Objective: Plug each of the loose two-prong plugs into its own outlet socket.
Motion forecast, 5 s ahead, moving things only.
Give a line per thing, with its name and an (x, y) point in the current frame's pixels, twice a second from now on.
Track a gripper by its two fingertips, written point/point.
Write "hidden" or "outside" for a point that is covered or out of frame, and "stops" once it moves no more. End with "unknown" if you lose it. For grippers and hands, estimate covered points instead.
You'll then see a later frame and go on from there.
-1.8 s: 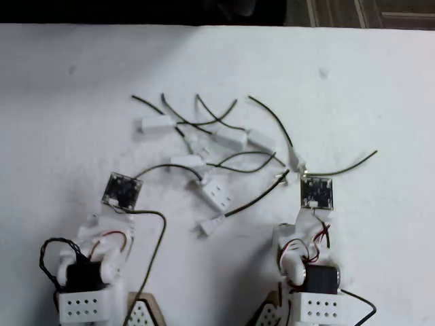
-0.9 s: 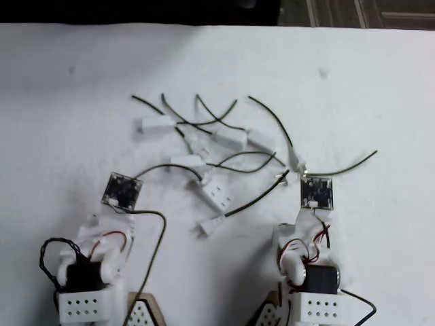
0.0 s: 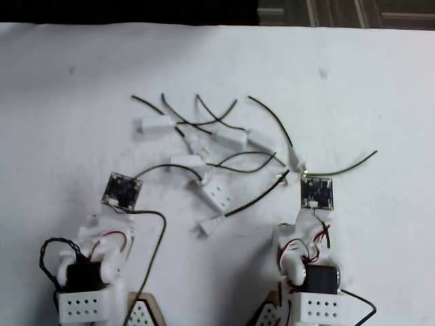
left gripper: (112, 216)/(120, 218) (113, 214)/(121, 217) (109, 206)/(118, 209) (104, 199)/(115, 202) (105, 198)/(116, 201) (107, 199)/(118, 203) stops
right gripper: (304, 223)/(312, 223) (304, 223)/(312, 223) (301, 210)/(315, 207) (298, 197)/(319, 191) (298, 177)/(322, 174) (299, 155)/(324, 156) (297, 150)/(320, 162) (296, 151)/(317, 165) (290, 156)/(313, 162) (287, 159)/(309, 160) (290, 160)/(304, 160)

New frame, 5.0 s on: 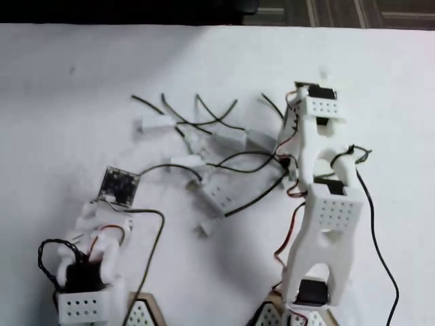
white plug with black cord: (298, 158) (301, 138) (289, 170) (297, 180) (304, 178) (304, 177) (304, 177) (304, 177) (304, 177) (302, 179) (301, 181)
white socket with black cord: (215, 194) (215, 194) (215, 194) (215, 194) (215, 194) (213, 192) (210, 187) (181, 193) (147, 201) (156, 207) (158, 203)
left gripper: (109, 200)/(120, 204) (108, 194)/(120, 197) (123, 172)/(136, 179) (141, 159)/(161, 181) (179, 158)/(192, 189) (197, 164)/(202, 190) (195, 172)/(198, 189) (165, 182)/(163, 197) (133, 193)/(139, 207) (146, 192)/(156, 217) (155, 186)/(161, 209)
right gripper: (290, 160)/(304, 160) (295, 141)/(309, 141) (285, 173)/(299, 173) (290, 180)/(305, 184) (297, 176)/(310, 183) (296, 176)/(310, 183) (296, 176)/(310, 183) (296, 176)/(310, 183) (296, 176)/(310, 183) (295, 178)/(309, 185) (295, 179)/(308, 186)

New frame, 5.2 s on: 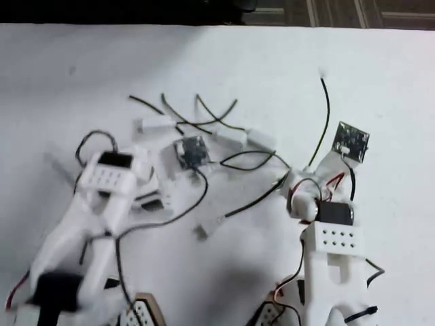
white plug with black cord: (301, 181) (301, 181) (301, 181) (290, 183) (249, 182) (224, 197) (216, 208) (210, 211) (212, 212) (207, 219) (196, 204)
white socket with black cord: (158, 202) (158, 200) (155, 197) (154, 196) (154, 196) (154, 196) (160, 196) (167, 206) (171, 217) (175, 224) (167, 209)
left gripper: (158, 183)/(163, 206) (158, 185)/(159, 209) (148, 183)/(167, 200) (143, 181)/(172, 204) (126, 160)/(159, 172) (128, 157)/(160, 160) (160, 160)/(190, 172) (179, 171)/(209, 191) (190, 175)/(217, 198) (194, 183)/(218, 204) (117, 179)/(147, 187)
right gripper: (294, 179)/(308, 186) (294, 179)/(308, 186) (294, 179)/(308, 186) (283, 184)/(298, 187) (243, 184)/(258, 181) (213, 190)/(230, 185) (205, 206)/(222, 198) (201, 215)/(217, 203) (203, 217)/(217, 204) (201, 223)/(215, 210) (189, 209)/(203, 195)

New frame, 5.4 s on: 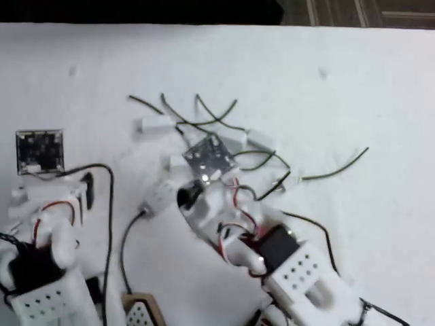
white plug with black cord: (186, 192) (181, 189) (179, 188) (177, 187) (178, 190) (178, 191) (182, 192) (178, 196) (173, 196) (179, 187) (188, 172)
white socket with black cord: (160, 198) (160, 198) (160, 198) (160, 198) (161, 200) (162, 201) (166, 203) (158, 207) (150, 206) (158, 192) (167, 175)
left gripper: (56, 175)/(90, 174) (72, 196)/(101, 195) (74, 199)/(103, 198) (75, 200)/(103, 199) (75, 200)/(103, 199) (75, 200)/(103, 199) (75, 199)/(103, 199) (109, 199)/(138, 208) (140, 200)/(168, 218) (149, 189)/(171, 209) (155, 171)/(166, 182)
right gripper: (180, 198)/(194, 183) (170, 194)/(186, 181) (168, 194)/(184, 181) (167, 194)/(184, 181) (168, 196)/(184, 183) (170, 197)/(185, 184) (174, 199)/(189, 185) (192, 197)/(208, 184) (216, 194)/(234, 184) (232, 189)/(251, 182) (239, 186)/(258, 181)

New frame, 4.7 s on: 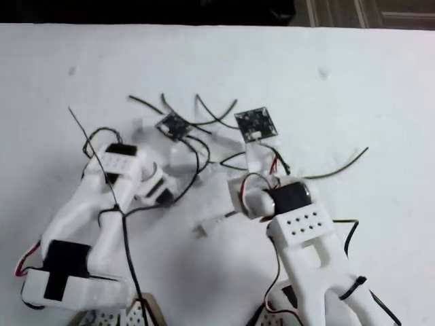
white plug with black cord: (184, 181) (189, 169) (190, 164) (190, 164) (189, 163) (184, 158) (212, 161) (213, 161) (219, 162) (211, 164) (203, 161)
white socket with black cord: (163, 183) (169, 170) (172, 160) (172, 160) (171, 159) (169, 153) (198, 155) (196, 157) (195, 166) (192, 173) (184, 170)
white socket with black cord: (186, 160) (187, 154) (189, 149) (189, 149) (189, 149) (189, 145) (198, 144) stops
left gripper: (151, 181)/(171, 202) (152, 156)/(164, 165) (144, 127)/(163, 133) (142, 131)/(173, 143) (158, 156)/(182, 174) (159, 151)/(173, 161) (160, 145)/(185, 157) (148, 151)/(175, 162) (110, 169)/(140, 175) (105, 196)/(133, 202) (108, 203)/(135, 208)
right gripper: (237, 187)/(256, 181) (242, 186)/(261, 180) (247, 185)/(266, 180) (247, 185)/(266, 180) (247, 185)/(266, 180) (247, 185)/(266, 180) (247, 185)/(266, 180) (239, 186)/(258, 180) (203, 189)/(222, 177) (185, 184)/(205, 168) (177, 178)/(192, 165)

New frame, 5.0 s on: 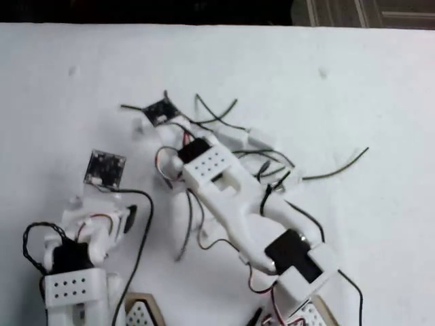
white plug with black cord: (203, 161) (213, 123) (230, 85) (236, 86) (235, 105) (235, 106) (223, 86) stops
white socket with black cord: (184, 170) (194, 128) (211, 85) (218, 85) (219, 103) (218, 102) (208, 92) stops
white socket with black cord: (194, 144) (194, 144) (194, 144) (194, 144) (194, 144) (194, 144) (194, 145) (193, 148) (190, 173) (192, 175) (194, 179)
right gripper: (177, 178)/(192, 165) (188, 133)/(203, 124) (203, 90)/(220, 85) (210, 90)/(226, 85) (208, 108)/(226, 101) (195, 121)/(220, 109) (172, 146)/(194, 133) (177, 152)/(194, 141) (173, 175)/(186, 166) (167, 176)/(181, 166) (173, 172)/(188, 161)

